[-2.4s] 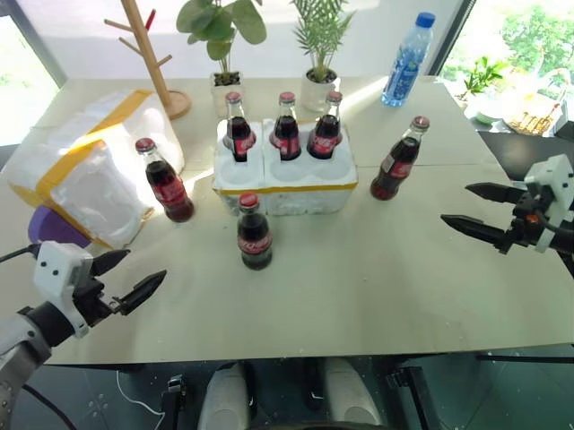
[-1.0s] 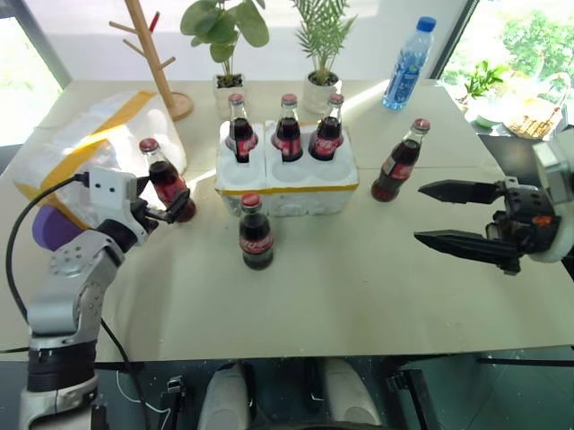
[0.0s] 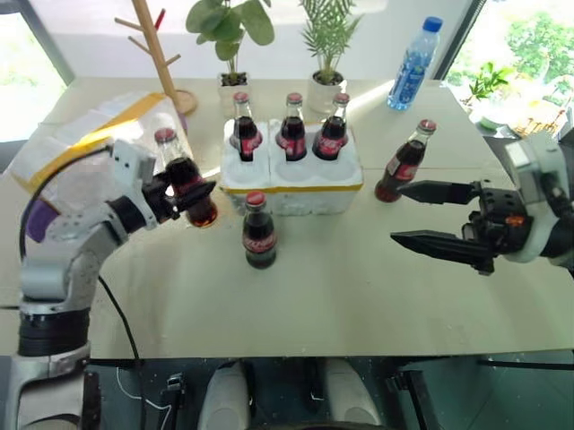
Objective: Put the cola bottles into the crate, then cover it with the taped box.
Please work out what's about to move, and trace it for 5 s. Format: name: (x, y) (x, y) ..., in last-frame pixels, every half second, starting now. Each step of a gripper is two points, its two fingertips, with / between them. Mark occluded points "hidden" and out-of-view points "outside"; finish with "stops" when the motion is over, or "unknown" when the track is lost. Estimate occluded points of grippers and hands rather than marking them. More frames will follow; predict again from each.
glass cola bottle: (187, 180) (219, 147) (247, 142) (247, 151) (247, 160) (240, 161) (234, 162) (229, 162) (233, 161) stops
glass cola bottle: (259, 232) (262, 232) (262, 232) (262, 232) (262, 232) (264, 211) (271, 184) (278, 158) (284, 157) stops
glass cola bottle: (404, 164) (407, 164) (407, 165) (407, 165) (406, 165) (400, 163) (395, 161) (390, 159) (395, 160) stops
white foam box with yellow tape: (102, 167) (107, 166) (108, 166) (108, 166) (108, 166) (100, 168) (94, 170) (88, 173) (92, 171) stops
left gripper: (182, 171)/(216, 182) (217, 141)/(248, 155) (244, 131)/(273, 153) (217, 171)/(238, 204) (190, 211)/(204, 254) (200, 200)/(217, 242) (211, 189)/(230, 230) (222, 177)/(243, 217) (243, 170)/(263, 211) (263, 166)/(281, 208) (270, 163)/(287, 205)
right gripper: (396, 189)/(390, 235) (398, 193)/(389, 236) (398, 190)/(385, 232) (329, 204)/(317, 245) (260, 218)/(248, 257) (264, 199)/(249, 233) (273, 175)/(254, 202) (282, 150)/(258, 172) (332, 151)/(307, 170) (385, 151)/(359, 168) (401, 148)/(376, 161)

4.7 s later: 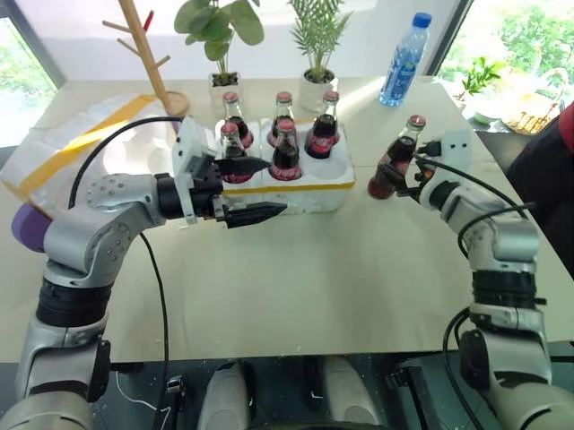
glass cola bottle: (395, 160) (387, 147) (358, 116) (329, 153) (331, 157) stops
white foam box with yellow tape: (93, 170) (96, 169) (98, 168) (94, 169) (93, 170) (94, 170) (97, 168) (100, 144) (110, 28) (199, 36) (285, 97)
left gripper: (271, 164)/(288, 206) (268, 164)/(286, 205) (264, 166)/(283, 205) (248, 166)/(269, 205) (115, 199)/(141, 242) (19, 222)/(45, 262) (18, 216)/(40, 247) (47, 182)/(64, 204) (69, 70)/(88, 88) (146, 53)/(161, 70) (217, 92)/(224, 110)
right gripper: (406, 151)/(380, 167) (388, 139)/(362, 152) (356, 116)/(326, 128) (330, 154)/(303, 174) (380, 150)/(359, 176) (403, 138)/(387, 170) (403, 131)/(387, 165) (412, 130)/(393, 166) (431, 133)/(409, 164) (442, 135)/(417, 163) (444, 139)/(417, 164)

